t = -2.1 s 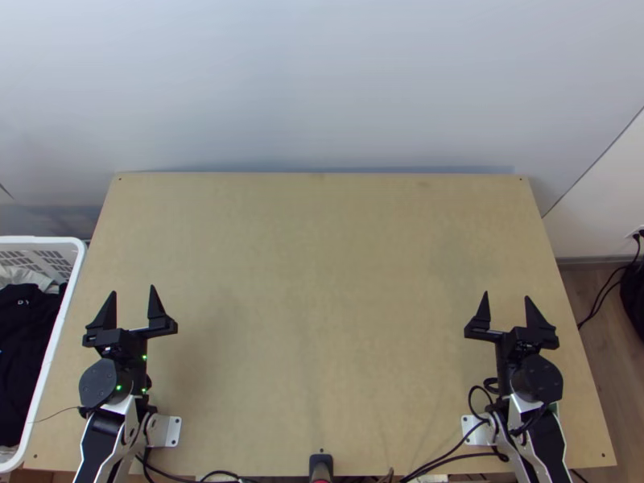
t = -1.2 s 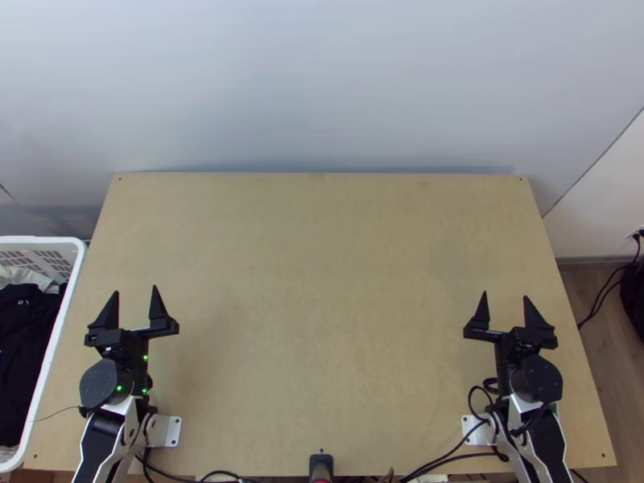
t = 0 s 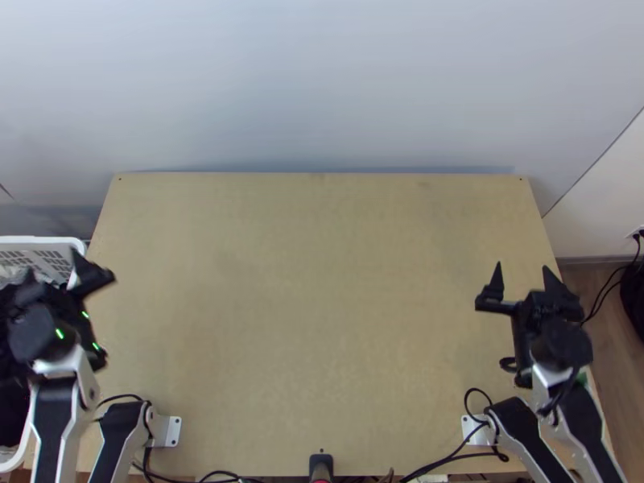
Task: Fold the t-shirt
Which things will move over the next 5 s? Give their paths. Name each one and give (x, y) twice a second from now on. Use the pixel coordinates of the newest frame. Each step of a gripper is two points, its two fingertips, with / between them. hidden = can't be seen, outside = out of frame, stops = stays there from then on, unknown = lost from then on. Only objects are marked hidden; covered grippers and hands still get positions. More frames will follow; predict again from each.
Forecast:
black t-shirt: (18, 337) (18, 337) (18, 337) (18, 337) (18, 337) (17, 334) (14, 316) (20, 258) (80, 203) (218, 233) (295, 256)
robot's left gripper: (34, 268)/(79, 247) outside outside outside outside outside outside outside (1, 137)/(1, 137) (184, 167)/(184, 167) (349, 199)/(350, 199)
robot's right gripper: (496, 261)/(546, 266) (485, 249)/(533, 254) (482, 251)/(529, 257) (484, 249)/(532, 254) (483, 248)/(531, 252) (479, 246)/(527, 249) (481, 240)/(529, 244) (490, 238)/(539, 245) (502, 243)/(553, 250) (510, 252)/(562, 261) (530, 261)/(580, 276)

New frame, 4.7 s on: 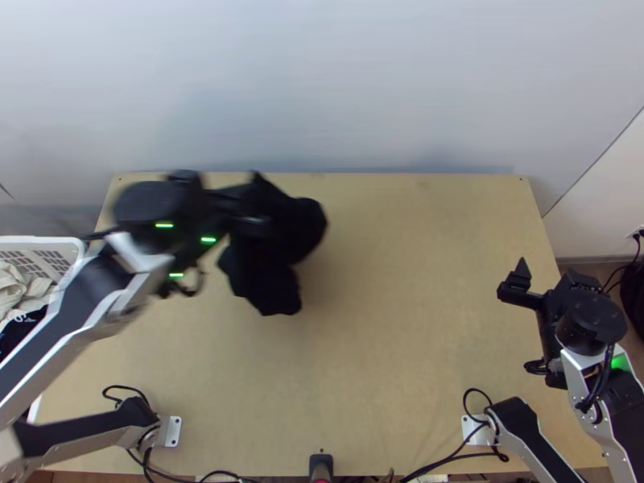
black t-shirt: (274, 246) (309, 264) (344, 282) (379, 300) (379, 300) (380, 299) (380, 298) (372, 291) stops
robot's left gripper: (254, 179)/(255, 179) (391, 220)/(398, 223) (346, 220)/(384, 231) (289, 270)/(323, 283) (291, 288)/(318, 298) (309, 282)/(311, 282) (304, 247)/(304, 247) (293, 215)/(293, 215) (295, 216)/(295, 216) (292, 219)/(292, 219) (288, 219)/(288, 219)
robot's right gripper: (518, 255)/(569, 267) (538, 265)/(589, 282) (540, 270)/(589, 289) (524, 269)/(572, 285) (515, 273)/(563, 286) (502, 274)/(550, 284) (443, 301)/(483, 300) (378, 310)/(414, 298) (326, 354)/(356, 330) (319, 362)/(347, 338) (337, 339)/(346, 333)

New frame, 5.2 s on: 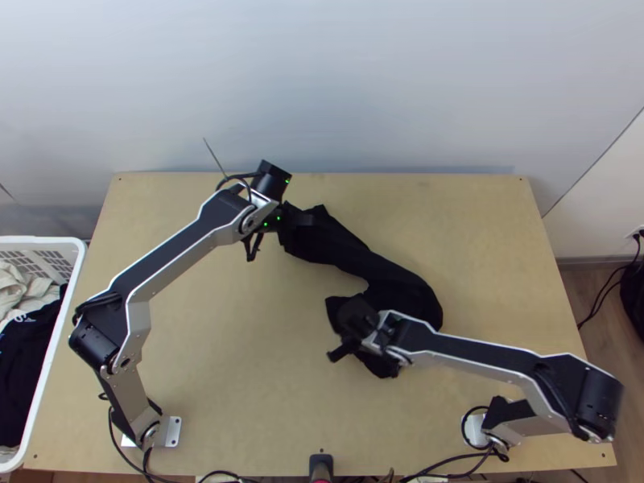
black t-shirt: (368, 288) (346, 254) (330, 205) (342, 169) (361, 211) (358, 285) (341, 300) (336, 271) (342, 241) (342, 235) (341, 234)
robot's left gripper: (285, 218)/(285, 218) (259, 191)/(259, 191) (192, 134)/(192, 134) (89, 71)/(89, 71) (78, 94)/(78, 94) (156, 243)/(156, 243) (184, 251)/(184, 251) (194, 175)/(194, 175) (218, 173)/(225, 169) (222, 206)/(250, 198) (253, 251)/(281, 254)
robot's right gripper: (343, 331)/(344, 330) (374, 255)/(375, 255) (469, 162)/(471, 162) (590, 98)/(592, 98) outside (554, 211)/(556, 211) (461, 231)/(462, 230) (465, 178)/(466, 179) (475, 185)/(476, 185) (452, 193)/(481, 207) (442, 195)/(476, 210)

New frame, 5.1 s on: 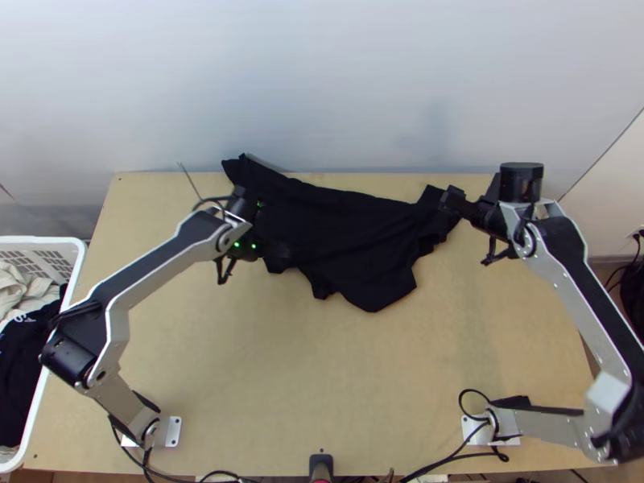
black t-shirt: (341, 234) (341, 234) (342, 234) (343, 233) (344, 232) (341, 227) (337, 221) (323, 228) (307, 238) (304, 252) (310, 260)
robot's left gripper: (256, 254)/(284, 258) (265, 264)/(286, 268) (271, 258)/(271, 258) (248, 217)/(248, 217) (236, 198)/(236, 198) (231, 199)/(231, 199) (211, 186)/(211, 186) (161, 122)/(161, 122) (130, 134)/(130, 134) (162, 196)/(162, 196) (169, 216)/(169, 216)
robot's right gripper: (440, 195)/(475, 210) (421, 223)/(459, 231) (394, 261)/(432, 260) (384, 285)/(420, 283) (362, 303)/(394, 300) (368, 304)/(375, 304) (398, 254)/(399, 254) (459, 172)/(460, 172) (499, 173)/(501, 173) (472, 249)/(473, 249) (460, 252)/(461, 252)

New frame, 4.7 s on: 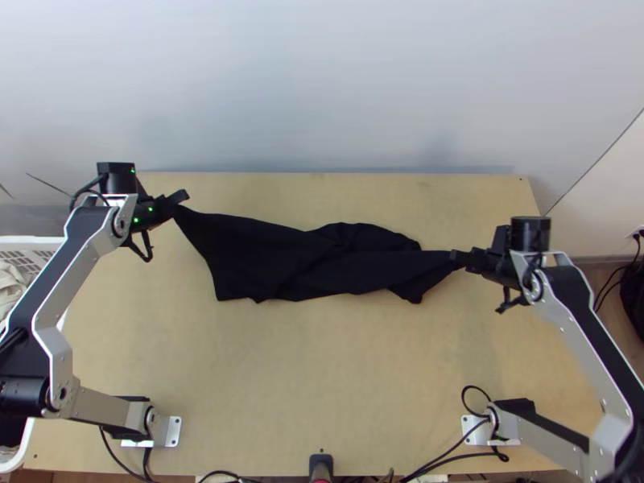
black t-shirt: (310, 260) (310, 260) (312, 261) (312, 261) (312, 261) (312, 261) (313, 260) (314, 259) (316, 231) (319, 196) (322, 161)
robot's left gripper: (170, 208)/(170, 208) (159, 219)/(174, 209) (168, 228)/(193, 210) (184, 268)/(215, 257) (193, 285)/(225, 278) (201, 294)/(232, 288) (208, 297)/(235, 294) (221, 290)/(222, 290) (188, 223)/(188, 223) (114, 126)/(114, 126) (5, 72)/(5, 72)
robot's right gripper: (465, 255)/(466, 255) (456, 244)/(470, 249) (436, 270)/(466, 280) (404, 294)/(433, 299) (404, 288)/(409, 289) (410, 278)/(410, 278) (420, 269)/(420, 269) (427, 264)/(427, 264) (455, 226)/(455, 226) (522, 166)/(522, 166) outside

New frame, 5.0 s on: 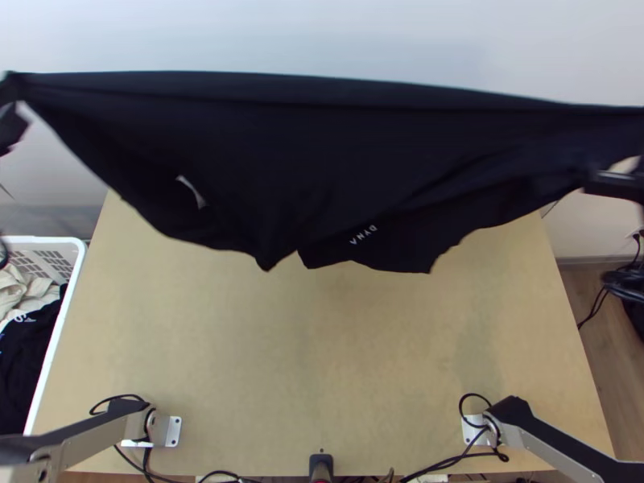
black t-shirt: (322, 161) (312, 239) (343, 288) (341, 279) (342, 278) (342, 278) (342, 278) (342, 278) (342, 276) (338, 257) (331, 200)
robot's left gripper: (5, 72)/(5, 72) outside (164, 207)/(164, 207) (205, 201)/(205, 201) (208, 201)/(232, 186) (237, 244)/(267, 236) (243, 284)/(274, 283) (251, 289)/(277, 287) (266, 282)/(268, 281) (231, 220)/(231, 220) (146, 119)/(146, 119)
robot's right gripper: outside outside (522, 210)/(522, 210) (458, 200)/(458, 200) (448, 211)/(448, 211) (447, 210)/(447, 210) (450, 209)/(450, 209) (452, 211)/(452, 211) (452, 215)/(452, 215) (468, 186)/(468, 186) (521, 129)/(521, 129)

